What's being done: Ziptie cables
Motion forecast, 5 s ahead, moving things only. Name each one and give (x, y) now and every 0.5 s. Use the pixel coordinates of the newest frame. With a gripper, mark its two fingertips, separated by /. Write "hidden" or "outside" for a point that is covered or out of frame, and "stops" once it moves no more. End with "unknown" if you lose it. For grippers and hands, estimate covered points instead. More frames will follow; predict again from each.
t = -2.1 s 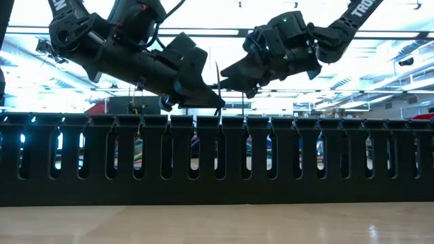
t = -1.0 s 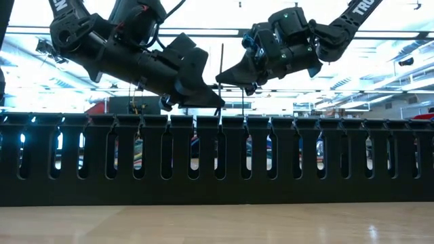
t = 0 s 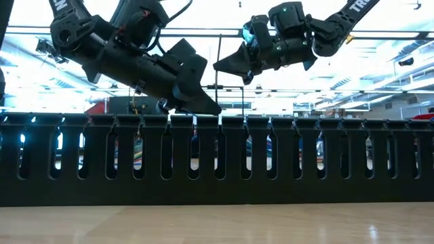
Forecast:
black zip tie: (217, 91) (219, 86) (218, 85) (218, 84) (218, 83) (220, 84) (213, 79) (206, 74) (204, 76) (203, 80) (203, 80)
bundle of multicolored cables: (210, 152) (210, 152) (210, 152) (210, 152) (210, 152) (212, 147) (209, 136) (207, 124) stops
robot's left gripper: (218, 113)/(219, 112) (216, 116)/(218, 115) (214, 121)/(216, 120) (212, 124)/(214, 123) (211, 127)/(213, 126) (215, 119)/(215, 119) (212, 106)/(212, 106) (202, 88)/(202, 88) (199, 93)/(199, 93) (197, 96)/(197, 96) (198, 96)/(198, 96)
robot's right gripper: (213, 63)/(213, 63) (218, 55)/(218, 55) (221, 53)/(221, 53) (221, 52)/(221, 52) (220, 50)/(220, 50) (221, 49)/(221, 51) (239, 82)/(238, 95) (259, 112)/(259, 121) (275, 129)/(278, 132) (304, 149)/(309, 153) (308, 176)/(311, 175)

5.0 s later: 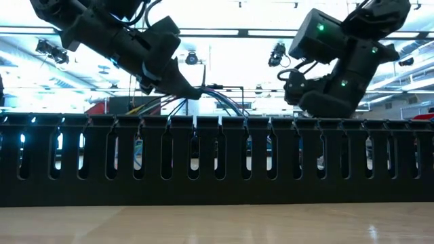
black zip tie: (203, 80) (202, 54) (171, 39) (141, 23) (132, 32) (153, 73) (158, 94) (159, 114) (167, 132) (170, 136) (173, 132)
bundle of multicolored cables: (205, 126) (198, 108) (192, 84) (187, 59) (188, 61) (198, 99) (207, 111) (214, 134) (217, 155) (217, 168) (217, 166)
black slotted cable duct: (217, 161) (217, 161) (217, 161) (217, 161) (217, 161) (217, 161) (219, 161) (220, 161) (217, 162) (216, 162) (222, 153)
robot's left gripper: (198, 96)/(198, 96) (192, 75)/(192, 75) (151, 32)/(151, 32) (83, 17)/(83, 17) (60, 39)/(60, 39) (104, 99)/(104, 99) (101, 104)/(101, 104) (105, 143)/(98, 141) (99, 147)/(67, 137) (98, 147)/(67, 136) (111, 124)/(83, 109)
robot's right gripper: (308, 176)/(311, 175) (306, 125)/(306, 125) (334, 64)/(334, 64) (352, 66)/(351, 67) (406, 59)/(406, 59) outside outside outside outside outside outside

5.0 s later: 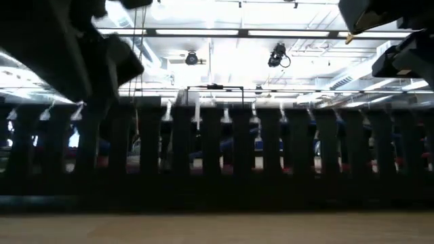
black zip tie: (173, 132) (174, 123) (174, 125) (173, 128) (173, 131) (181, 130) (194, 127) (200, 124) (202, 117) (203, 112) (202, 106)
bundle of multicolored cables: (217, 166) (217, 172) (217, 172) (217, 172) (217, 171) (217, 157) (217, 150) stops
black slotted cable duct: (222, 152) (212, 163) (212, 163) (211, 163) (210, 162) (223, 150) (237, 146) (236, 151) (235, 152) (242, 152) (242, 152)
robot's left gripper: (113, 117)/(85, 100) (109, 99)/(88, 85) (123, 78)/(102, 60) (111, 111)/(89, 102) (102, 136)/(76, 132) (133, 147)/(132, 148) (150, 152)/(150, 152) (162, 149)/(162, 149) (160, 151)/(160, 151) stops
robot's right gripper: outside outside/(409, 118) (256, 18)/(250, 43) (182, 67)/(187, 86) (160, 77)/(167, 96) (160, 76)/(166, 95) (174, 118)/(179, 126) (179, 123)/(183, 130) (187, 132)/(187, 133) (187, 125)/(188, 126) (183, 116)/(186, 122)

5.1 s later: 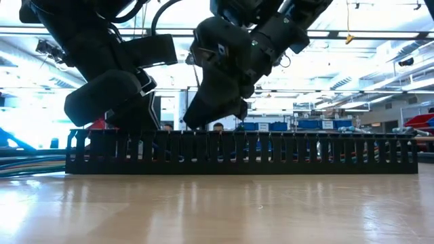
black zip tie: (201, 105) (200, 100) (204, 105) (201, 111) (199, 122) (200, 134) (201, 135) (202, 133) (202, 129) (206, 136) (210, 144)
black slotted cable duct: (241, 152) (237, 152) (237, 152) (235, 152) (237, 152) (246, 153) (255, 154) stops
robot's left gripper: (159, 152)/(159, 152) (159, 153)/(159, 153) (159, 153)/(159, 153) (164, 150)/(164, 151) (165, 149)/(165, 149) (167, 149)/(167, 149) (167, 148)/(167, 148) (168, 147)/(168, 147) (170, 147)/(170, 147) stops
robot's right gripper: (183, 117)/(186, 122) (189, 125)/(189, 125) (195, 130)/(195, 130) (194, 131)/(194, 131) (185, 140)/(185, 140) (186, 145)/(186, 145) (198, 150)/(198, 150) (203, 153)/(203, 153) (205, 156)/(205, 156) (209, 158)/(209, 158) (202, 155)/(210, 160)

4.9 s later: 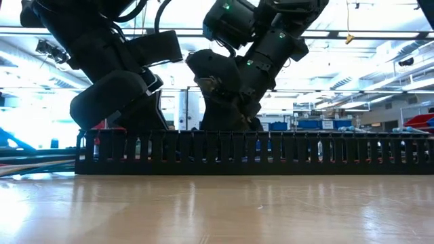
black slotted cable duct: (258, 153) (256, 153) (253, 153) (250, 153) (248, 153) stops
robot's left gripper: (171, 146)/(171, 146) (172, 145)/(172, 145) (172, 145)/(172, 145) (169, 145)/(169, 146) (168, 141)/(165, 149) (159, 101)/(152, 107) (72, 40)/(76, 28) (31, 60)/(39, 55) (38, 75)/(42, 74) (4, 89)/(21, 94) outside/(16, 135)
robot's right gripper: (203, 155)/(207, 159) (199, 155)/(211, 162) (184, 137)/(195, 145) (209, 104)/(216, 111) (235, 101)/(238, 106) (270, 82)/(268, 87) (321, 79)/(311, 77) (326, 84)/(322, 83) (347, 84)/(340, 88) (353, 89)/(344, 93) (364, 97)/(351, 103)

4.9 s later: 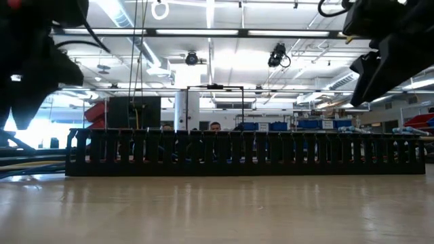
robot's left gripper: (1, 125)/(21, 128) outside/(17, 140) outside/(20, 154) outside/(18, 167) outside/(21, 162) (8, 154)/(31, 155) (35, 140)/(55, 137) (44, 139)/(66, 135) (43, 157)/(68, 158) (42, 163)/(65, 166) (46, 161)/(62, 163)
robot's right gripper: (364, 98)/(352, 103) (364, 96)/(347, 103) (360, 97)/(344, 103) stops

